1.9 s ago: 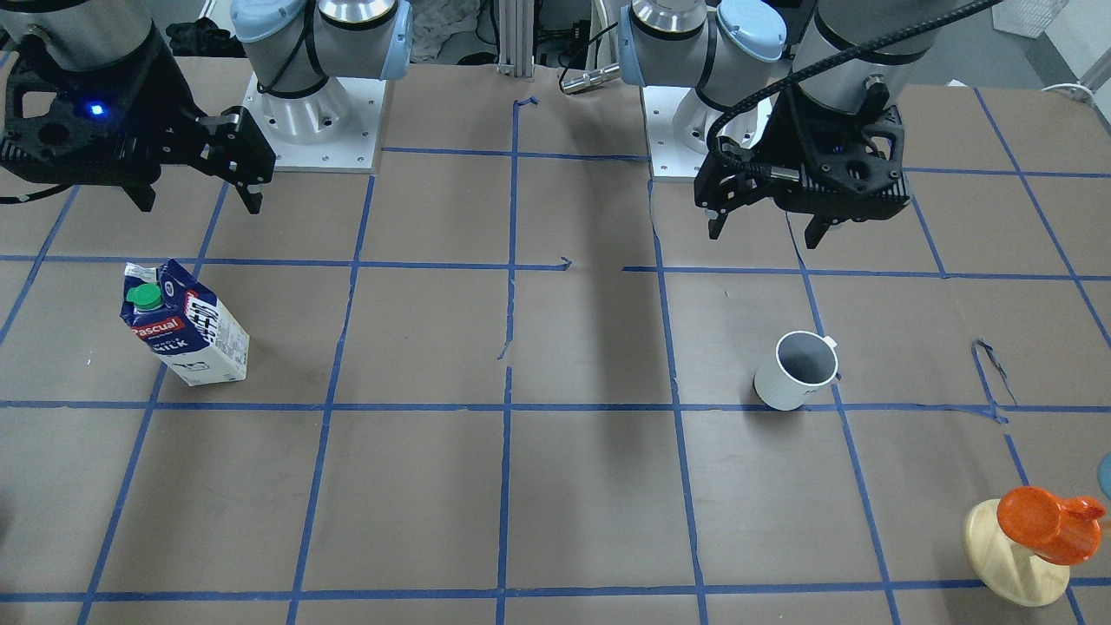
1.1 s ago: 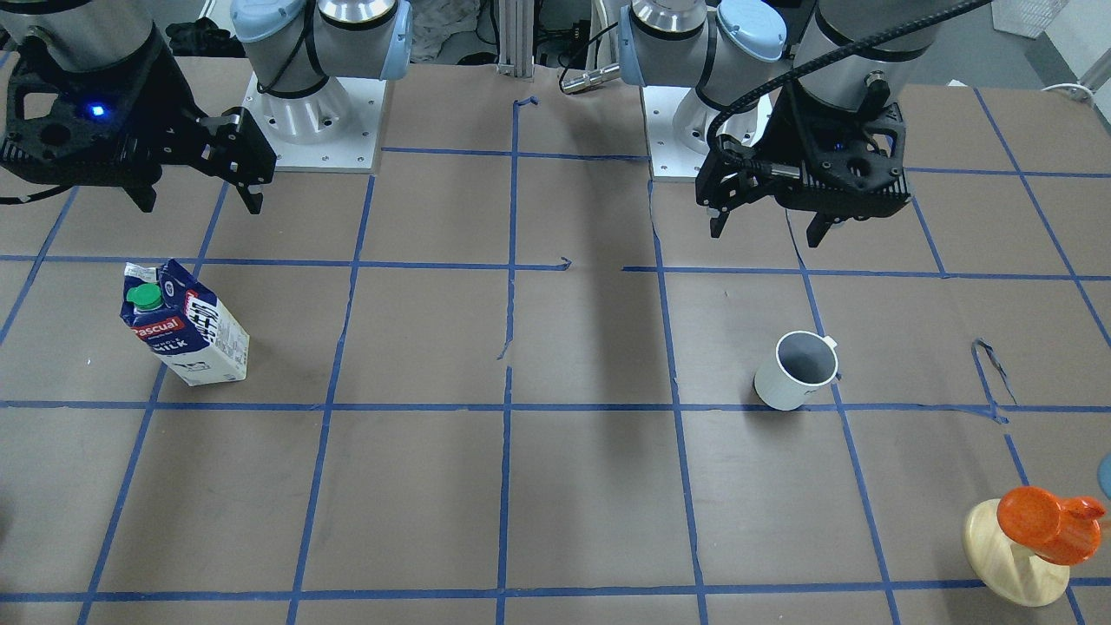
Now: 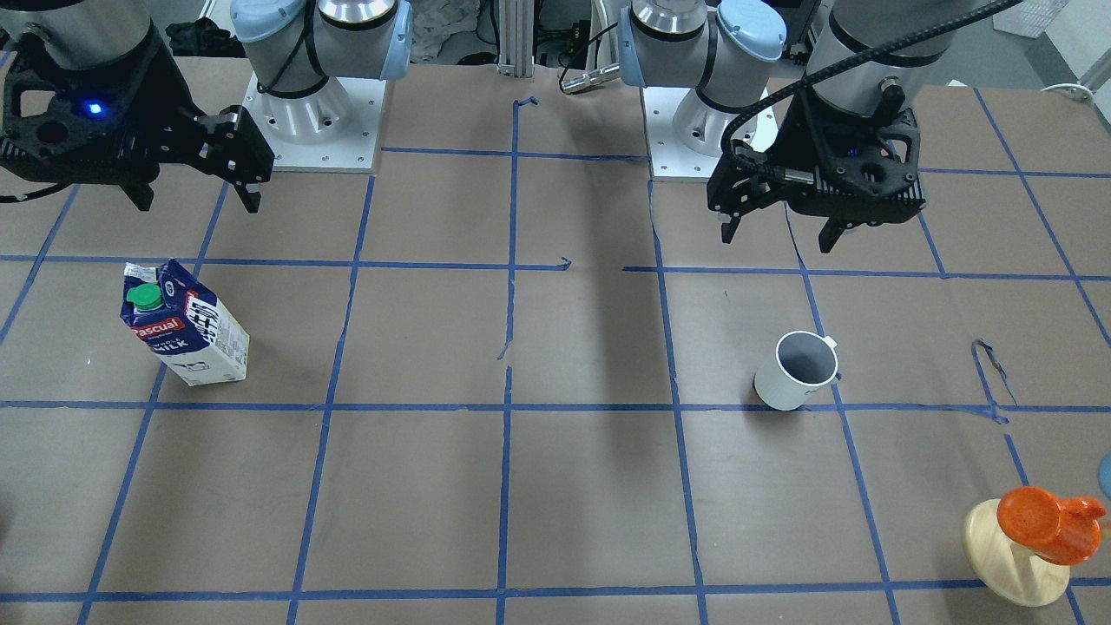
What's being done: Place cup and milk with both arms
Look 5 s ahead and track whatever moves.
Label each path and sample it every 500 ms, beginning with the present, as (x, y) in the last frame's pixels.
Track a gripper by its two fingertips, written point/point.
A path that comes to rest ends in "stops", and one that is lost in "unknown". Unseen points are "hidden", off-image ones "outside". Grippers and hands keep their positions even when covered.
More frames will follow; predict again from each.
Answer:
white mug: (797, 371) (797, 371) (797, 371) (797, 371) (797, 371) (770, 373) (737, 374) (681, 360) (610, 336) (539, 311) (508, 299)
robot's left gripper: (818, 246)/(729, 238) (881, 285)/(796, 277) (901, 334)/(825, 322) (892, 367)/(827, 355) (853, 359)/(796, 348) (837, 370)/(815, 366) (799, 374)/(796, 373) (672, 358)/(669, 358) (549, 314)/(546, 314) (535, 289)/(532, 289) (551, 307)/(522, 305)

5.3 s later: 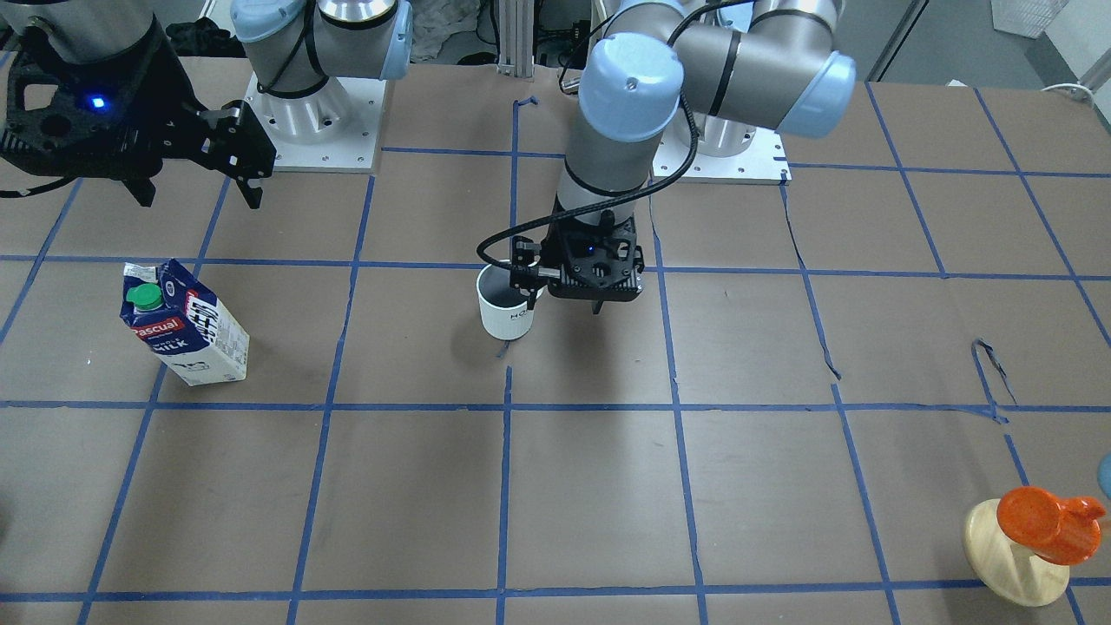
blue and white milk carton: (186, 325) (186, 325) (186, 325) (186, 325) (186, 325) (184, 325) (186, 323) (221, 316) (341, 291) (403, 277) (424, 270)
robot's left gripper: (600, 305)/(539, 302) (784, 261)/(693, 255) (858, 252)/(766, 248) stops
robot's right gripper: (253, 200)/(154, 200) (254, 201)/(155, 200) (258, 212)/(162, 211) (215, 237)/(124, 245) (178, 268)/(101, 277) (186, 283)/(123, 291) (171, 287)/(136, 291) (206, 275)/(175, 278) (342, 247)/(312, 248) (434, 222)/(405, 222) (446, 226)/(412, 226)

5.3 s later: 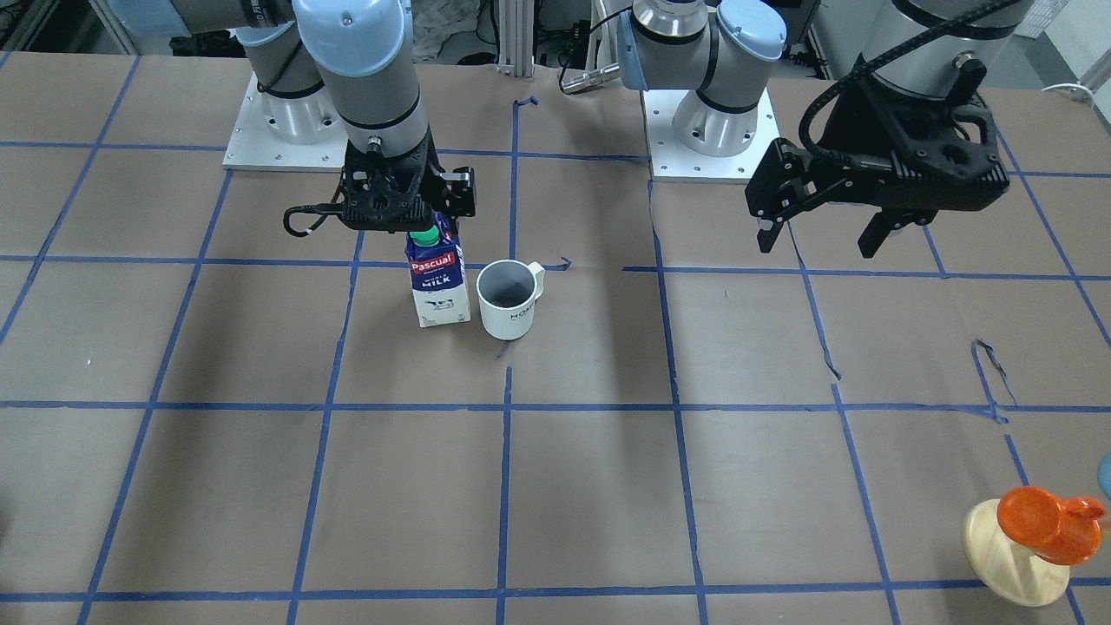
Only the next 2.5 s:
robot's right gripper: (453, 226)/(398, 226) (423, 219)/(340, 217) (333, 203)/(240, 192) (317, 203)/(224, 192) stops

